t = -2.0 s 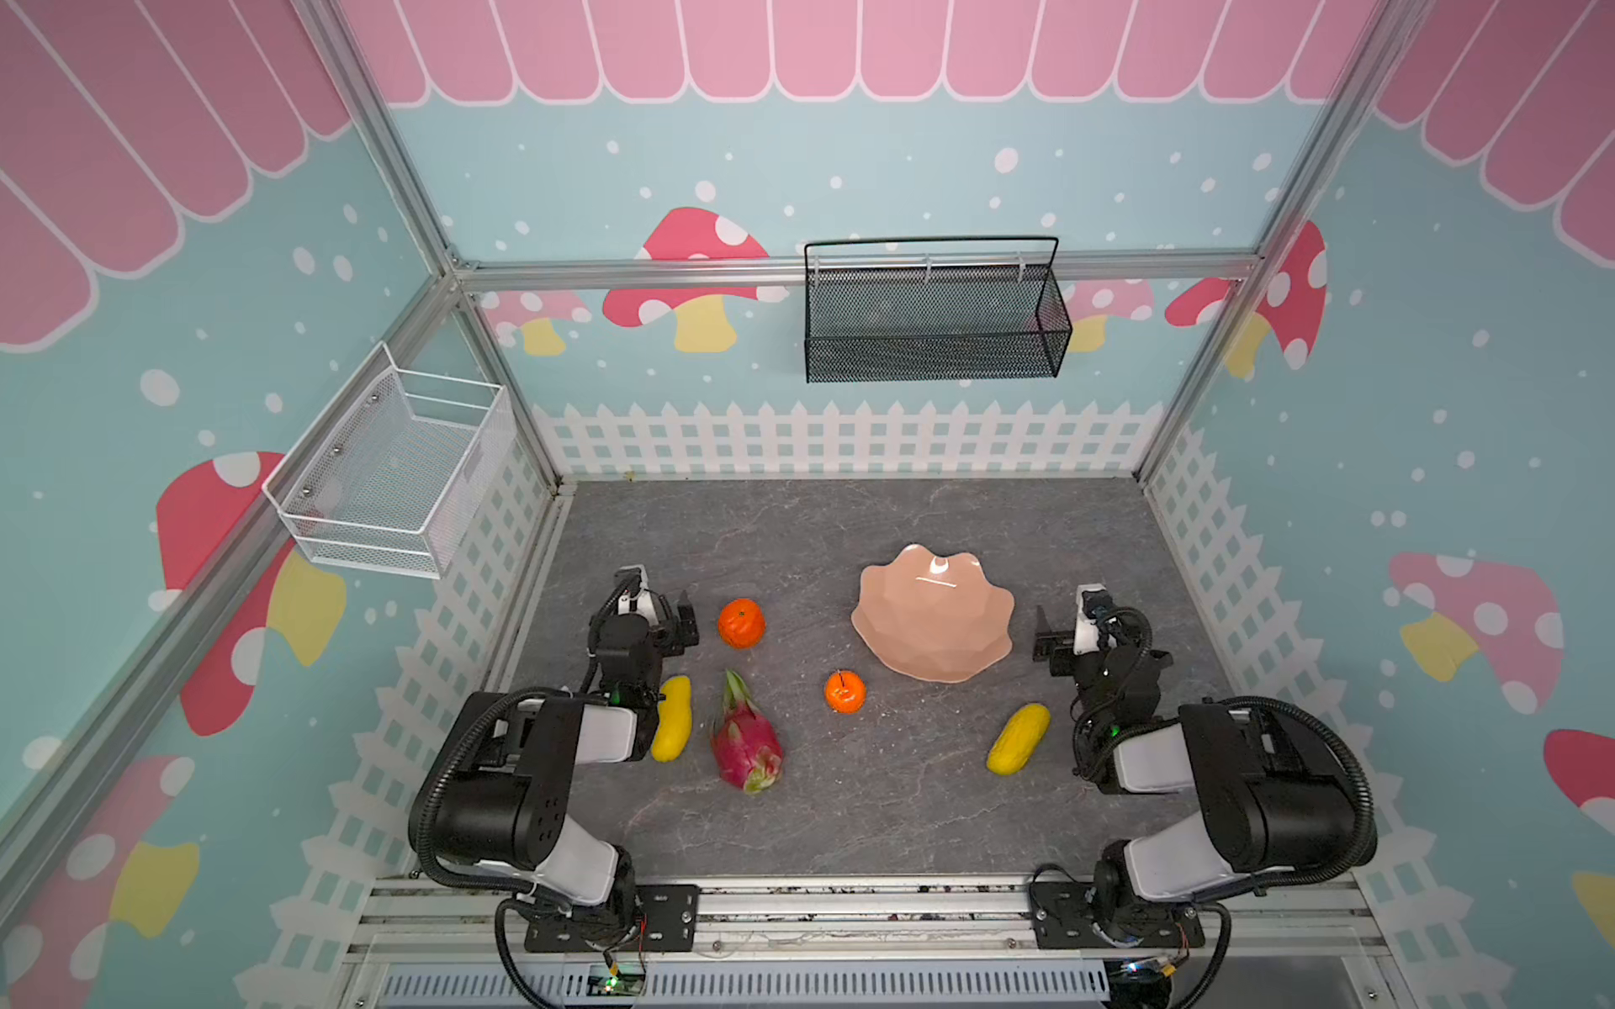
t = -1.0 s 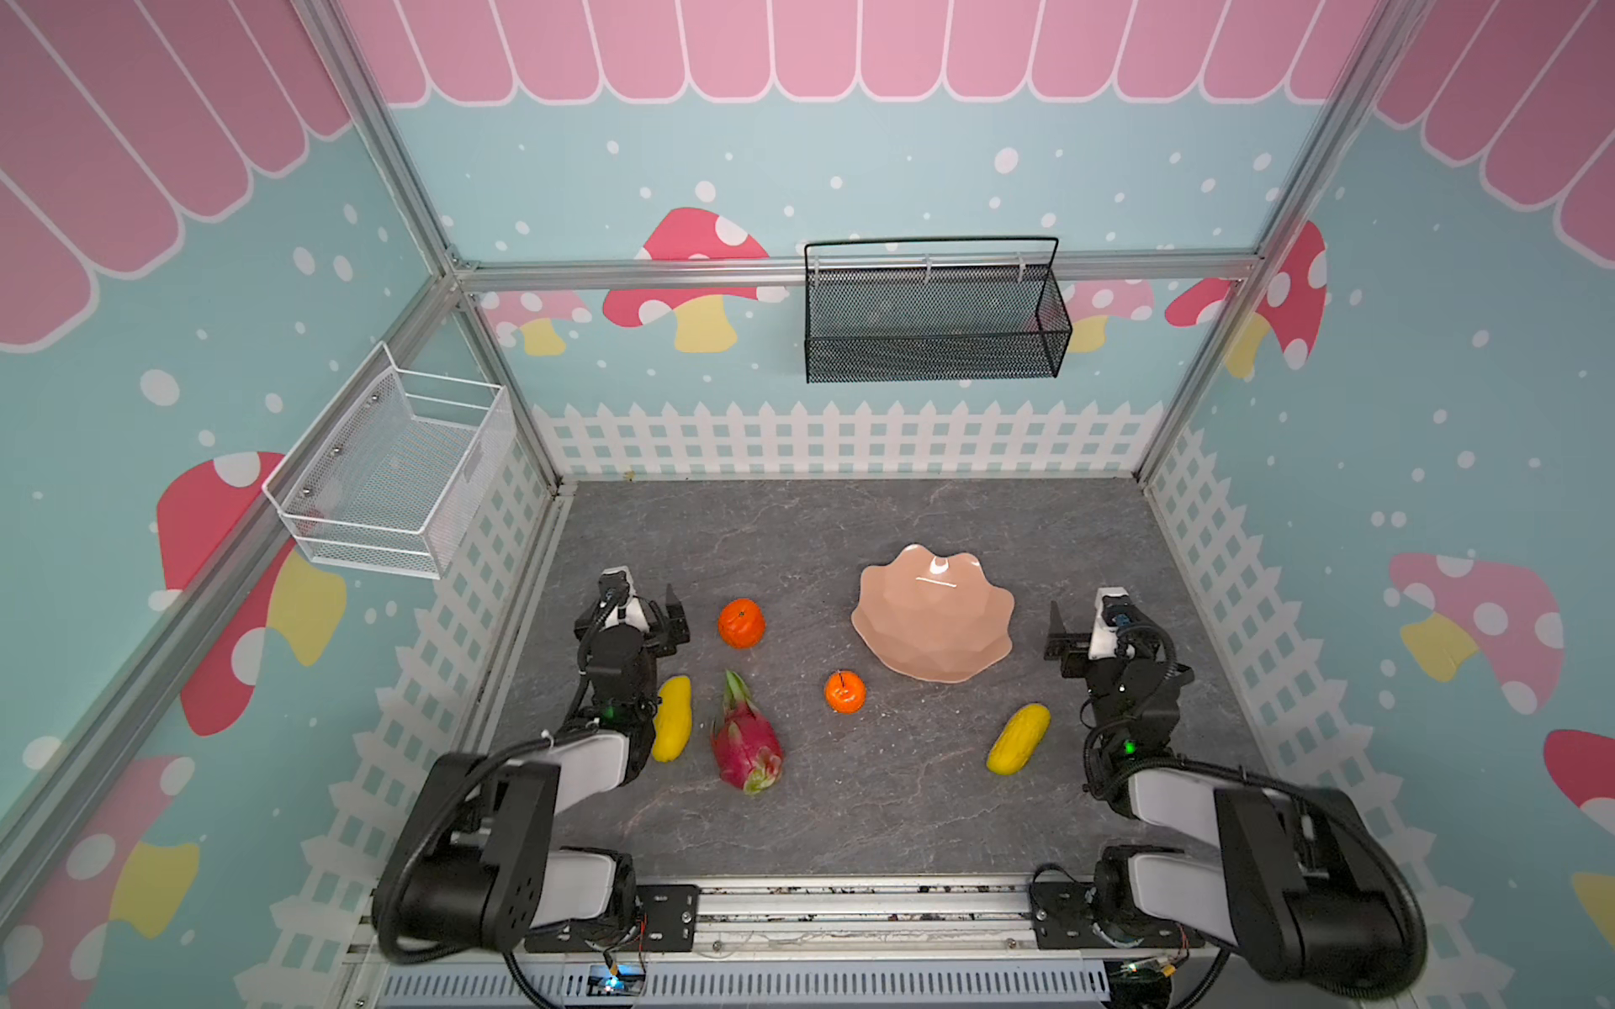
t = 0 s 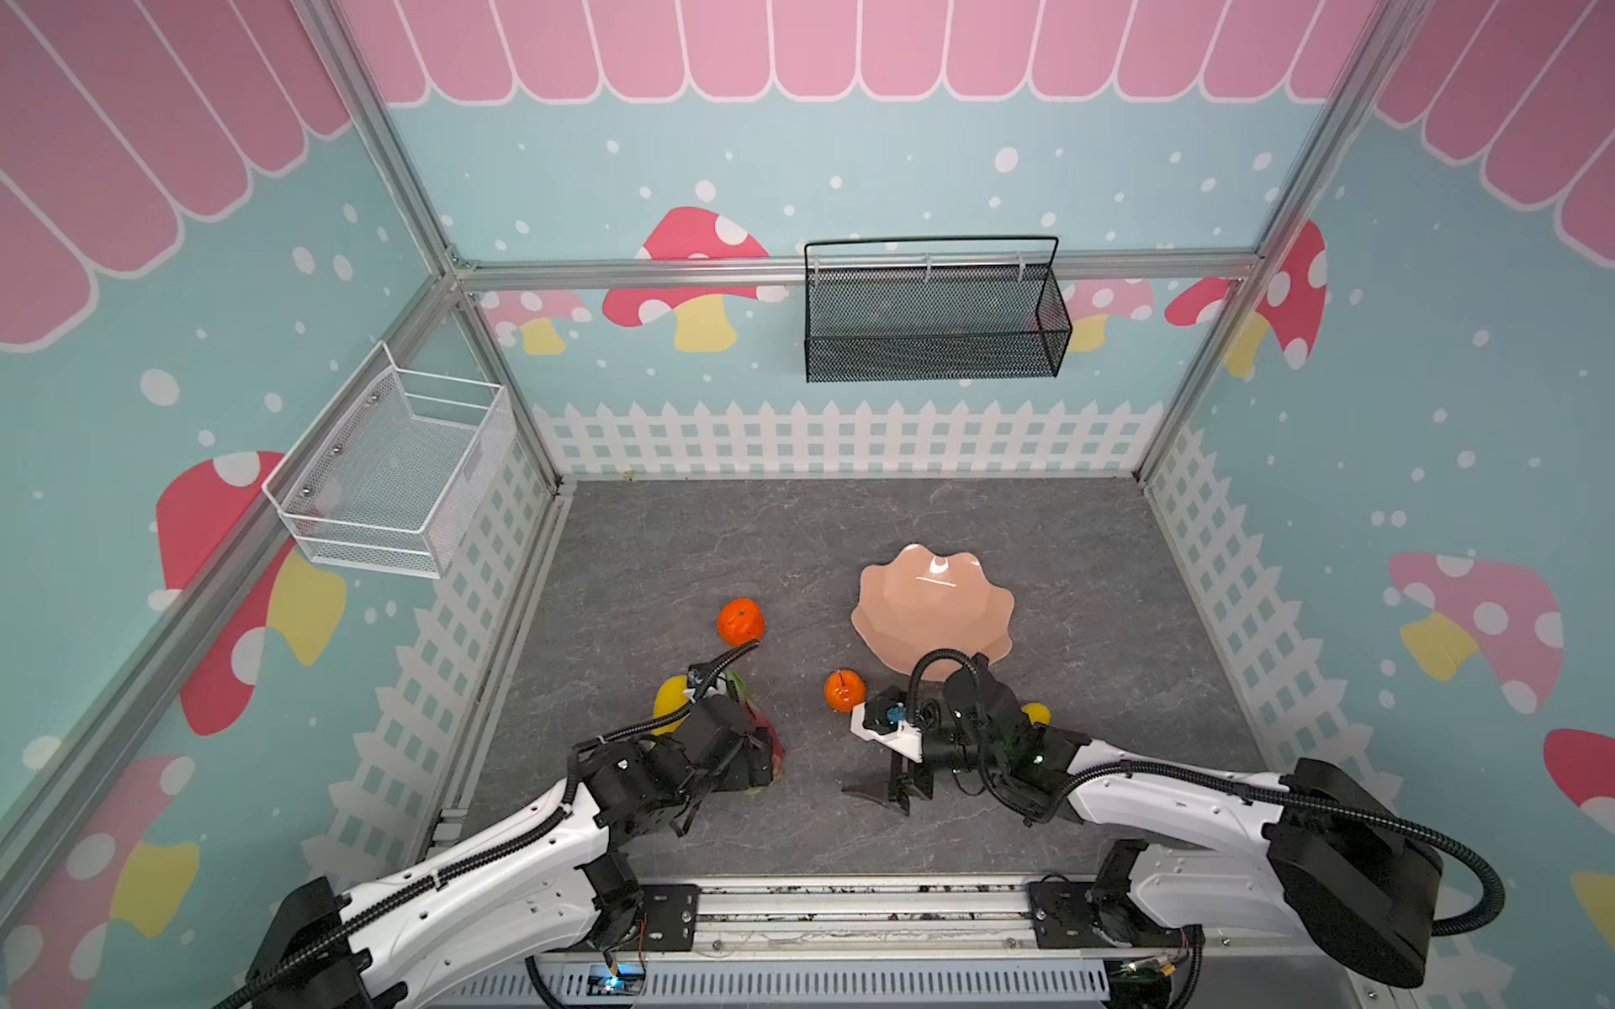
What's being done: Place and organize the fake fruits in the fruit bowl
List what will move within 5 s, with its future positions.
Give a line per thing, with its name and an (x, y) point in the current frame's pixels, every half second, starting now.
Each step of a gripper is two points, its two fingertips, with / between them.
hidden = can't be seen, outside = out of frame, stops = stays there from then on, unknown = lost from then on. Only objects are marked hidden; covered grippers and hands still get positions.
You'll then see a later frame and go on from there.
pink dragon fruit: (744, 739) (744, 739) (807, 636) (931, 605) (921, 626) stops
yellow mango: (671, 716) (671, 716) hidden (671, 716) hidden hidden (671, 716) hidden (676, 719) (699, 713) (804, 644)
left gripper: (714, 721)/(770, 747) (722, 732)/(785, 752) (782, 641)/(835, 668) (908, 600)/(961, 621) (896, 623)/(949, 643) (888, 623)/(959, 646) (828, 621)/(873, 646) (656, 716)/(722, 732) (656, 716)/(709, 728) (677, 710)/(725, 722) (782, 637)/(825, 654)
right gripper: (843, 790)/(865, 732) (845, 774)/(871, 719) (929, 709)/(969, 668) (987, 648)/(1040, 633) (984, 648)/(1037, 633) (984, 648)/(1035, 633) (949, 668)/(992, 633) (878, 737)/(924, 694) (878, 737)/(924, 694) (896, 709)/(943, 671) (934, 671)/(985, 639)

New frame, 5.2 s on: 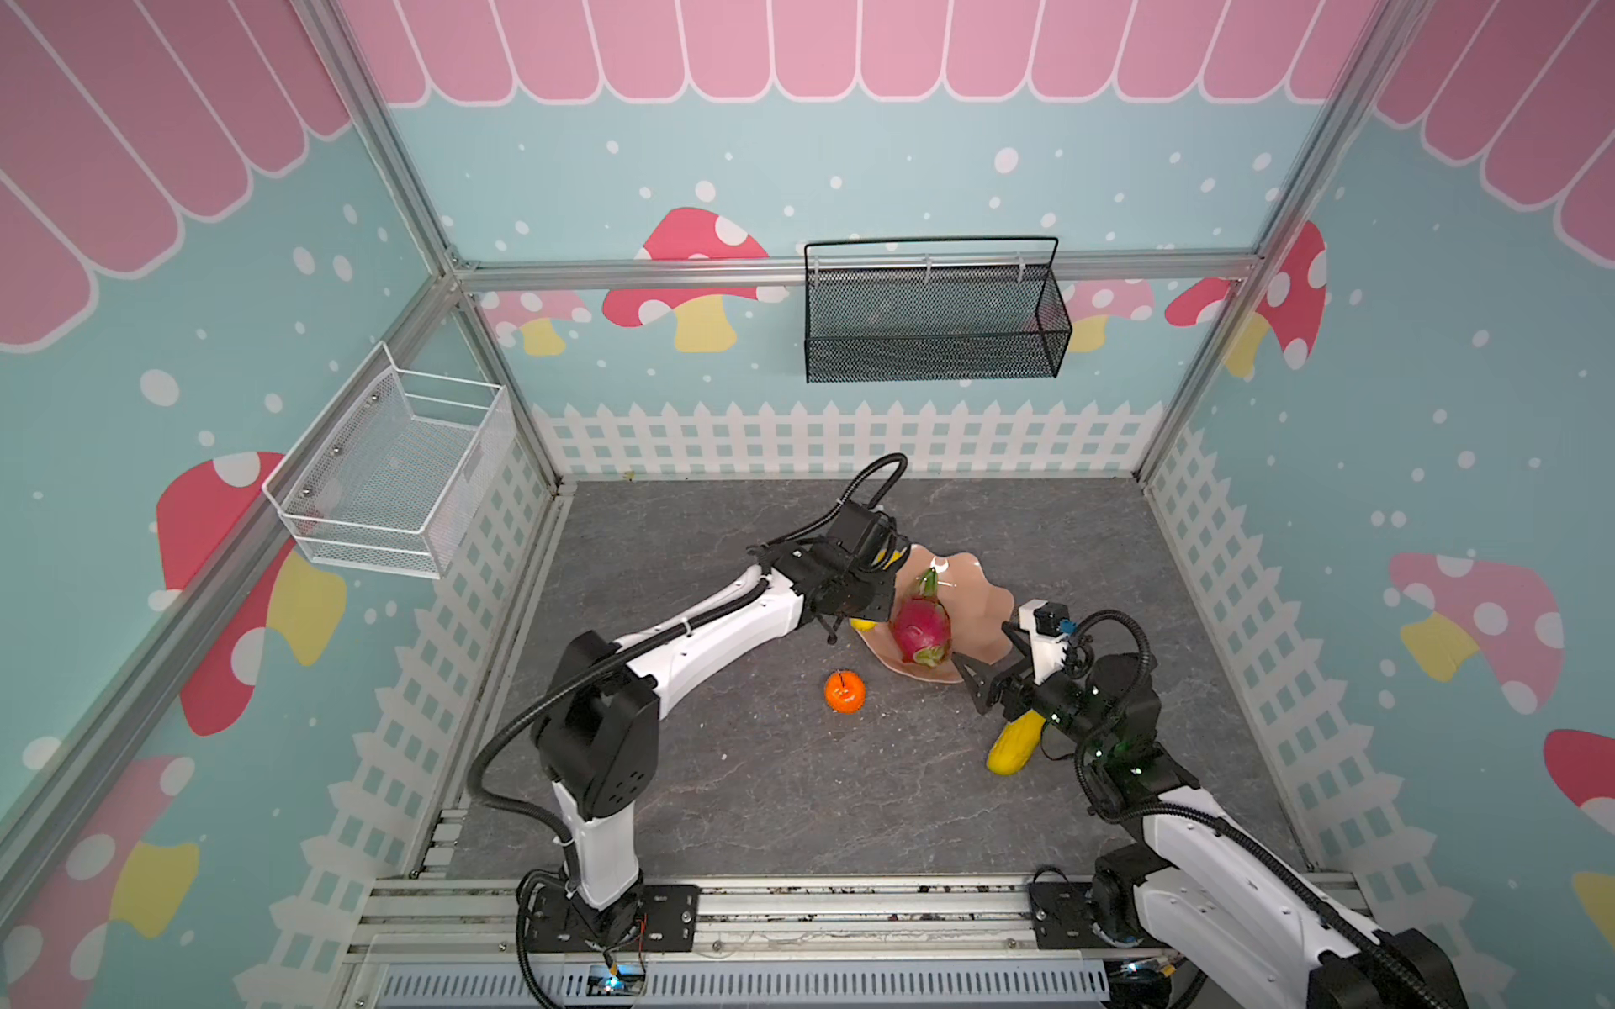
yellow mango: (1017, 739) (1017, 739) (1017, 739) (1017, 739) (1017, 738) (1018, 734) (1008, 653) (981, 583) (968, 586) (961, 597) (959, 603)
left gripper: (853, 583)/(891, 603) (871, 590)/(906, 613) (871, 592)/(910, 615) (881, 608)/(916, 653) (901, 661)/(936, 706) (925, 729)/(963, 757) (889, 670)/(928, 699) (850, 622)/(890, 650) (840, 616)/(880, 645) (834, 617)/(874, 647) (808, 615)/(851, 639)
right gripper: (954, 656)/(1007, 626) (965, 653)/(1018, 631) (969, 653)/(1022, 633) (1000, 684)/(1048, 678) (1010, 713)/(1053, 714) (1005, 731)/(1043, 734) (992, 654)/(1032, 657) (968, 591)/(1005, 586) (958, 596)/(990, 581) (950, 600)/(985, 585) (939, 595)/(981, 582)

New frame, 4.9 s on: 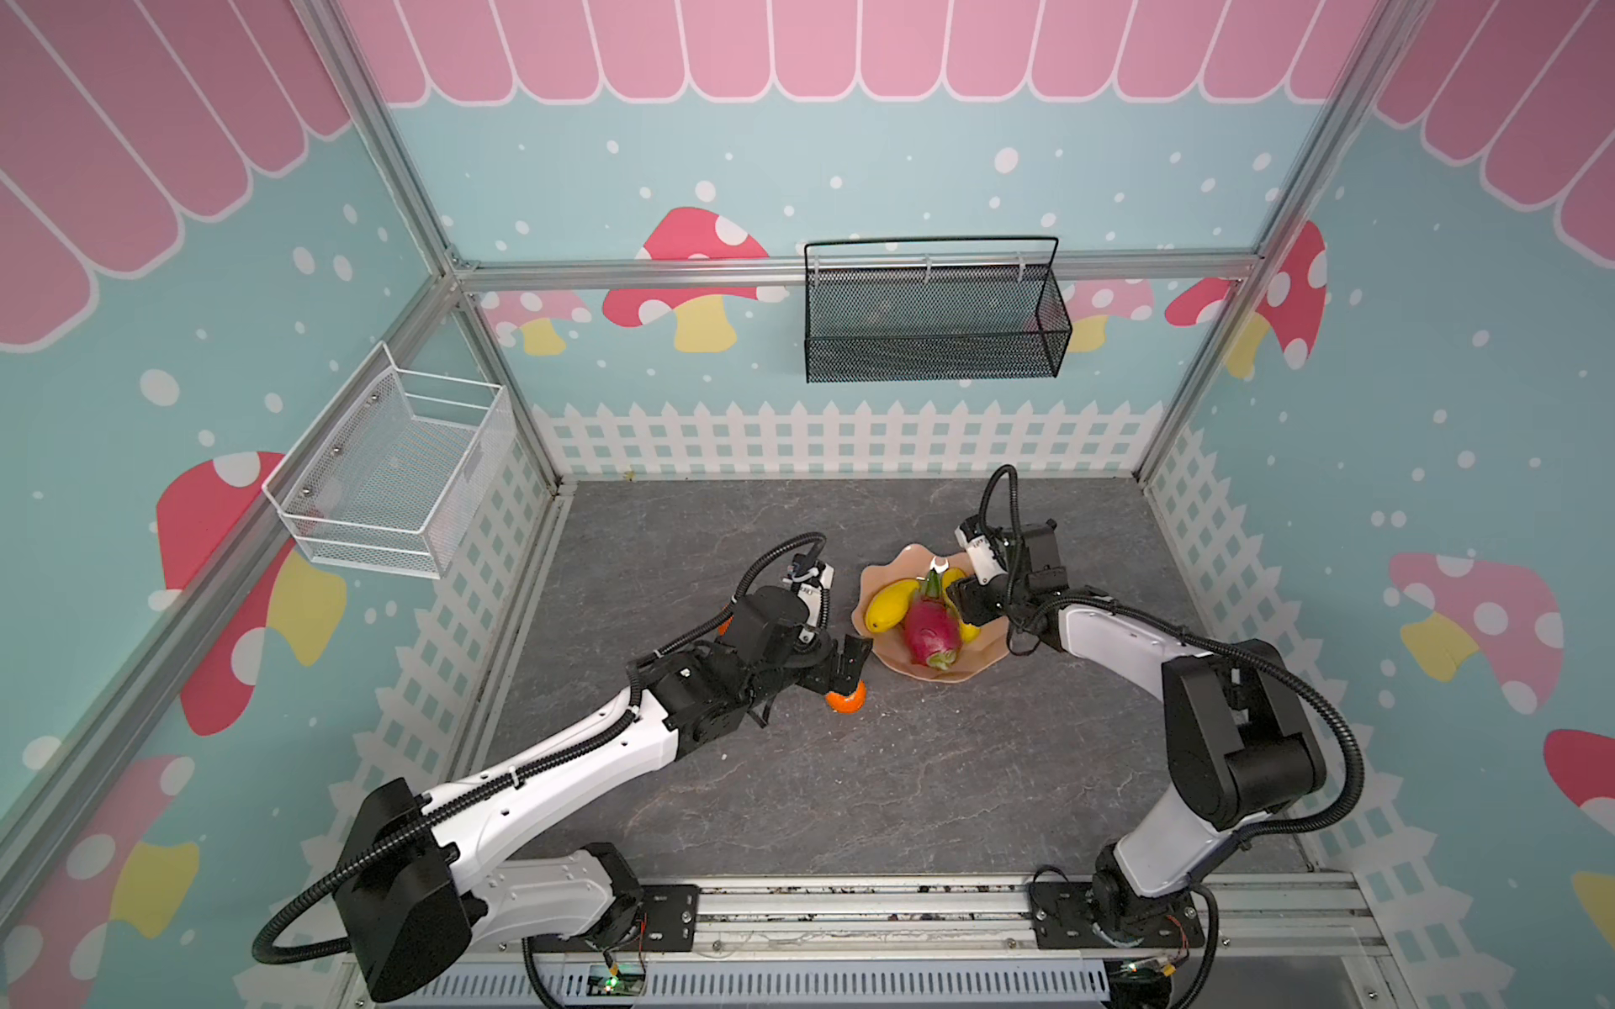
large orange: (739, 623) (740, 623) (744, 624) (798, 619) (941, 600) (994, 615) (989, 633) hidden (982, 628) stops
left gripper: (830, 615)/(871, 643) (719, 615)/(773, 621) (725, 615)/(777, 618) (775, 611)/(817, 621) (921, 583)/(951, 615) (979, 595)/(1012, 623) (975, 613)/(1005, 645) (967, 602)/(1001, 645) (926, 593)/(949, 636) (829, 671)/(859, 711) (830, 674)/(860, 710)
right gripper: (946, 598)/(987, 585) (897, 630)/(946, 611) (882, 716)/(930, 692) (916, 703)/(966, 688) (969, 686)/(1017, 686) (977, 691)/(1030, 694) (981, 691)/(1034, 694) (978, 691)/(1031, 693) (965, 693)/(1018, 690) (900, 729)/(948, 703) (901, 728)/(949, 702)

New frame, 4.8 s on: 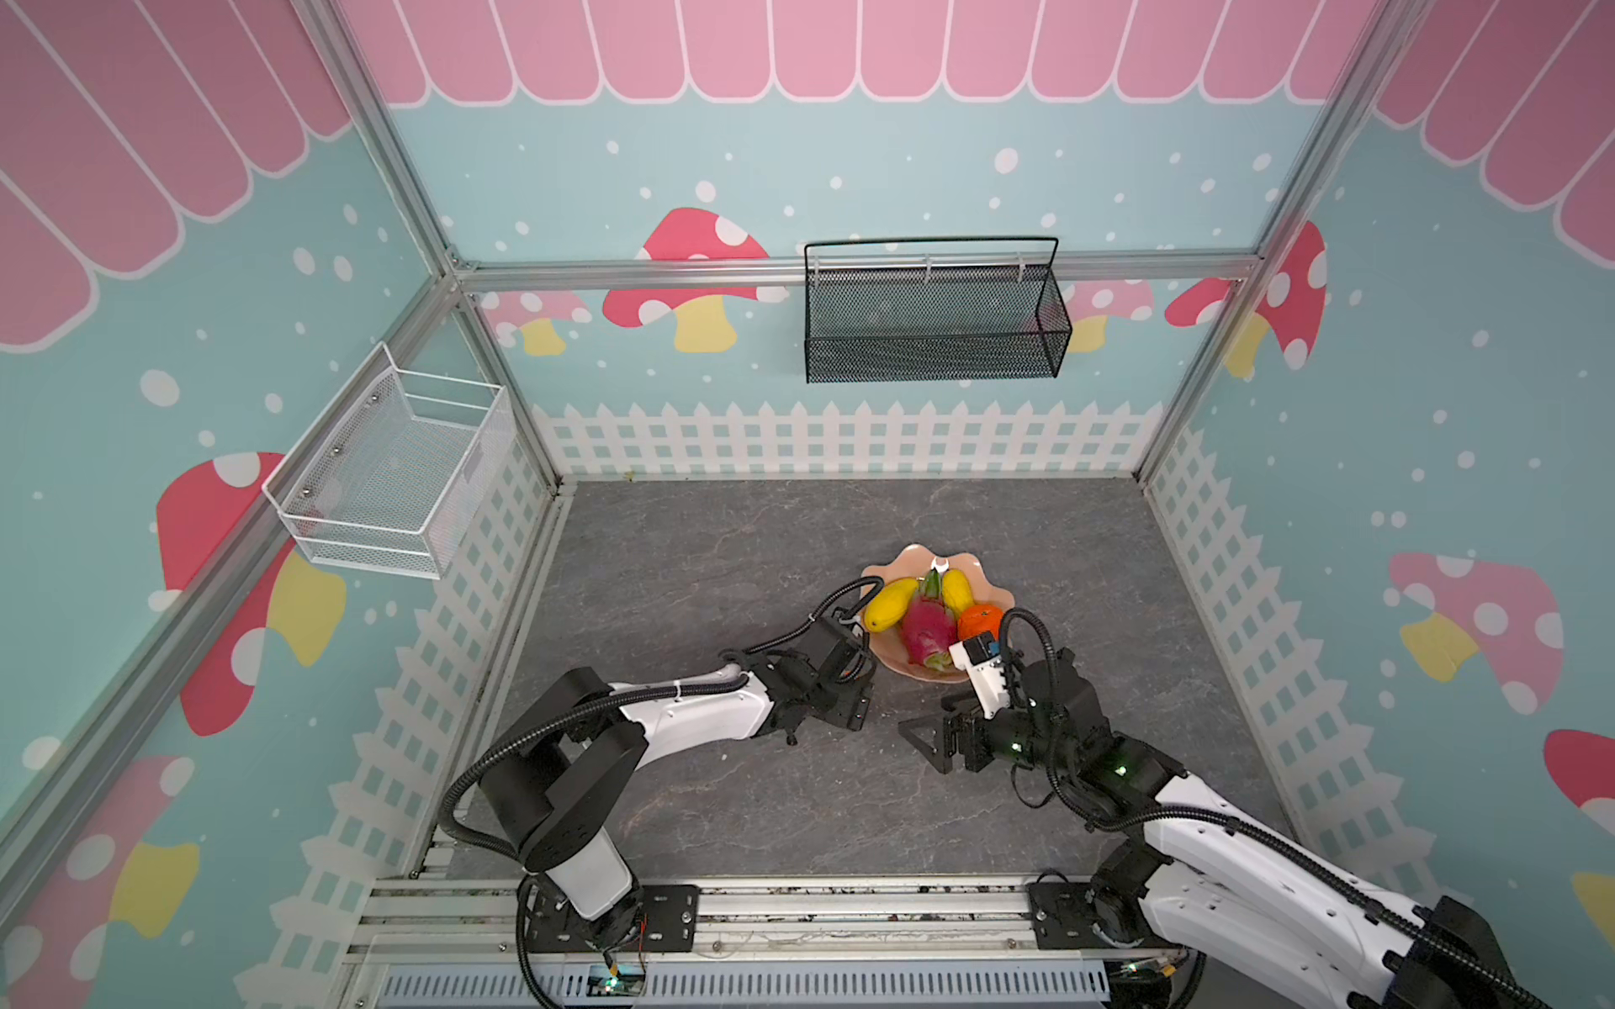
small tangerine with stem: hidden hidden (876, 595) hidden hidden hidden (918, 568) stops
left gripper: (830, 676)/(860, 714) (830, 670)/(858, 704) (851, 604)/(876, 638) (893, 558)/(926, 584) (905, 557)/(942, 578) (899, 557)/(945, 579) (864, 547)/(909, 573) (613, 631)/(684, 656) (583, 621)/(651, 636) (608, 590)/(674, 600) (608, 590)/(674, 600)
right gripper: (898, 732)/(946, 704) (904, 724)/(952, 700) (923, 662)/(972, 651) (945, 633)/(996, 626) (951, 638)/(1002, 628) (951, 636)/(1002, 626) (992, 612)/(1042, 609) (1093, 638)/(1153, 661) (1085, 621)/(1151, 628) (1045, 608)/(1110, 610) (1041, 610)/(1106, 610)

